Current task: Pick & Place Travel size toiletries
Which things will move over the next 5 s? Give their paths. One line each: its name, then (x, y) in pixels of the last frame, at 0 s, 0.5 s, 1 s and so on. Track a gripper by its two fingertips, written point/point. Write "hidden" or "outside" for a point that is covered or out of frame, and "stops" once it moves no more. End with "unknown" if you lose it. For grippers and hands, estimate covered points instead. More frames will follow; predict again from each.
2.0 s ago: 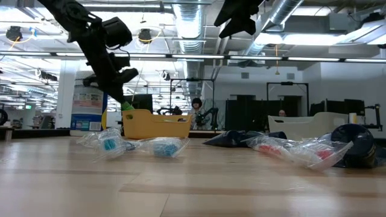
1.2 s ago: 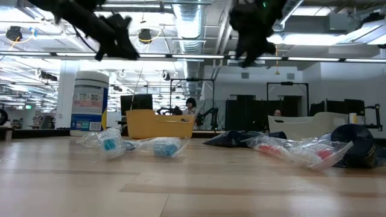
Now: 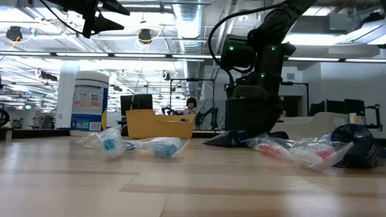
dark navy tube: (258, 137) (264, 137) (276, 109) hidden hidden hidden hidden hidden hidden hidden hidden
dark navy tube: (239, 136) (239, 136) (239, 136) (239, 136) (239, 136) (239, 136) (239, 136) (239, 136) (231, 93) (286, 89) (303, 118)
robot's right gripper: (250, 142)/(259, 143) (255, 141)/(258, 141) (249, 95)/(254, 98) (279, 105)/(285, 104) (271, 106)/(279, 107) (241, 111)/(243, 113) (239, 140)/(238, 139) (242, 140)/(241, 140) (239, 96)/(240, 97) (293, 91)/(297, 90) (314, 119)/(318, 118)

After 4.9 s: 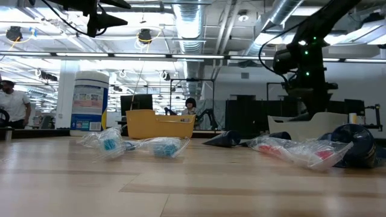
dark navy tube: (268, 140) (268, 140) (268, 140) (268, 140) (267, 140) (263, 130) (271, 90) (291, 105) hidden hidden hidden
robot's right gripper: (314, 119)/(319, 117) (304, 114)/(314, 111) (271, 92)/(281, 96) (269, 118)/(281, 122) (279, 154)/(287, 152) (279, 143)/(282, 143) (280, 91)/(285, 91) (299, 114)/(304, 112) (302, 122)/(310, 118) (261, 85)/(272, 86) (219, 92)/(235, 97)

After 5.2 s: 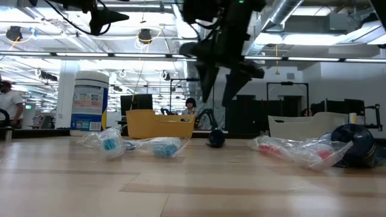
dark navy tube: (216, 139) (215, 139) (211, 136) (228, 108) (271, 82) (304, 104) (311, 116) hidden hidden hidden hidden
dark navy tube: (318, 146) (318, 146) (318, 146) (318, 146) (318, 146) (318, 146) (318, 146) (318, 146) (318, 146) (314, 142) (294, 123)
wrapped pink toothbrush: (298, 152) (298, 152) (298, 152) (298, 152) (298, 152) (298, 152) (298, 152) (298, 152) (298, 152) (292, 151) (264, 149)
robot's right gripper: (204, 102)/(222, 106) (204, 141)/(225, 140) (207, 149)/(218, 149) (227, 105)/(235, 105) (274, 75)/(279, 73) (317, 112)/(323, 110) (319, 120)/(327, 116) (283, 71)/(287, 75) (304, 86)/(286, 90) (342, 145)/(306, 143) (326, 157)/(311, 155)

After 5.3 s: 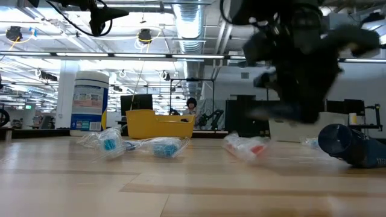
dark navy tube: (282, 112) (284, 104) (285, 96) hidden hidden hidden hidden hidden hidden hidden hidden
dark navy tube: (355, 147) (355, 147) (355, 147) (355, 147) (355, 147) (355, 147) (355, 147) (348, 138) (299, 75) (290, 72) (299, 105)
robot's right gripper: (305, 124)/(294, 125) (274, 78)/(276, 78) (290, 99)/(295, 98) (289, 108)/(298, 105) (275, 69)/(279, 74) (318, 73)/(298, 84) (359, 135)/(316, 140) (348, 164)/(324, 163) (267, 74)/(262, 81) (272, 76)/(276, 76) (287, 107)/(293, 105)

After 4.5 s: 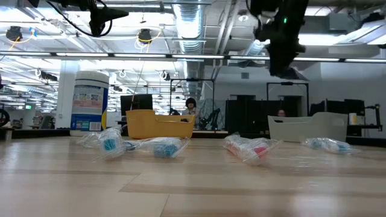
dark navy tube: (290, 72) (299, 105) hidden hidden hidden hidden hidden hidden hidden hidden hidden
wrapped blue toothbrush: (329, 145) (329, 145) (329, 145) (329, 145) (329, 145) (322, 134) (309, 116) hidden hidden hidden hidden
robot's right gripper: (272, 76)/(276, 76) (287, 107)/(293, 105) (287, 97)/(299, 94) (284, 84)/(303, 84) (290, 120)/(314, 124) (299, 150)/(317, 151) (292, 132)/(294, 132) (322, 44)/(322, 44) outside outside outside

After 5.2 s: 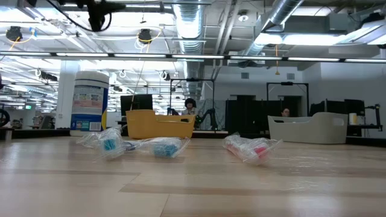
wrapped pink toothbrush: (250, 148) (250, 148) (250, 148) (248, 148) (259, 145) hidden hidden hidden hidden hidden hidden
robot's left gripper: (127, 9)/outside (97, 5)/(97, 4) (94, 21)/(94, 21) (96, 30)/(96, 30) stops
robot's right gripper: outside (258, 36)/(269, 51) (214, 121)/(235, 124) (221, 144)/(236, 144) (223, 135)/(223, 135) (323, 6)/(323, 6) outside outside outside outside (191, 25)/(197, 40)

